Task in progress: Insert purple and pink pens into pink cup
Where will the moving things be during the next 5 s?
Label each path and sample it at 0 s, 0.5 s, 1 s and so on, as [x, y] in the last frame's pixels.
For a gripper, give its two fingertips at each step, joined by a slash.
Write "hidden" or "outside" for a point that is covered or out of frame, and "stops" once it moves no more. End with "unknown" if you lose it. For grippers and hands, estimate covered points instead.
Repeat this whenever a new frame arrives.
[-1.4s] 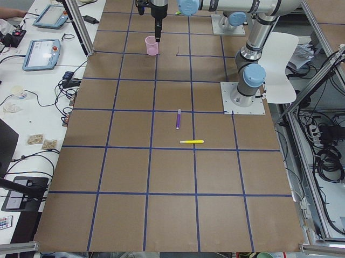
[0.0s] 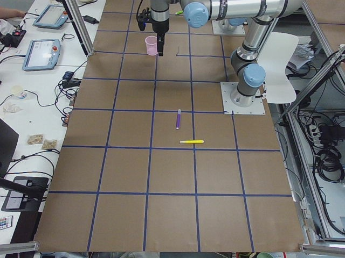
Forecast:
robot's left gripper: [162, 57]/[162, 44] [166, 81]/[162, 66] [178, 99]/[168, 85] [186, 105]/[173, 96] [185, 121]/[171, 116] [183, 129]/[169, 124] [184, 128]/[171, 124] [184, 128]/[173, 125] [182, 128]/[173, 124] [179, 127]/[173, 124] [178, 126]/[175, 125]
robot's right gripper: outside outside outside outside outside outside outside [170, 1]/[162, 2] [170, 2]/[163, 3] stops

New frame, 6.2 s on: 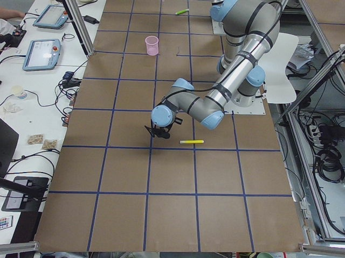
purple pen: hidden [174, 97] [169, 86] [165, 74] [161, 63] [161, 60] [160, 56] [158, 51] [155, 45] [151, 38] [149, 34]
robot's left gripper: [173, 118]/[170, 117] [170, 106]/[168, 105] [166, 90]/[163, 89] [165, 76]/[162, 74] [164, 69]/[162, 67] [164, 65]/[162, 63] [165, 62]/[162, 60] [162, 58]/[159, 56] [153, 45]/[151, 43] [148, 37]/[147, 35] [147, 35]/[145, 33]
robot's right gripper: outside outside [152, 0]/[150, 0] [153, 17]/[151, 16] [155, 19]/[153, 19] [156, 24]/[154, 23] [158, 25]/[152, 25] [158, 16]/[147, 13] outside outside outside

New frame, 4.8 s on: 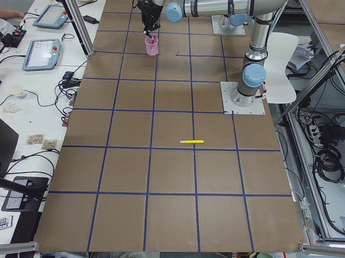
purple pen: [149, 34] [149, 35] [150, 35] [150, 36] [150, 38] [151, 39] [151, 41] [151, 43] stops
robot's left gripper: [147, 35]/[145, 33] [148, 34]/[146, 33] [148, 34]/[146, 32] [148, 35]/[146, 33] [150, 37]/[148, 35] [151, 38]/[149, 36] [153, 41]/[152, 39] [152, 40]/[150, 38] [154, 40]/[147, 34] [152, 37]/[145, 27] [150, 38]/[144, 27]

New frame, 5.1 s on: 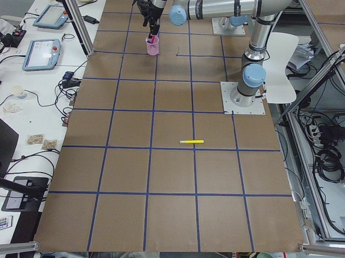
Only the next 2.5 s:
robot's left gripper: [150, 38]/[145, 27] [153, 43]/[151, 32] [156, 44]/[157, 33] [157, 45]/[160, 34] [162, 45]/[162, 34] [158, 46]/[157, 35]

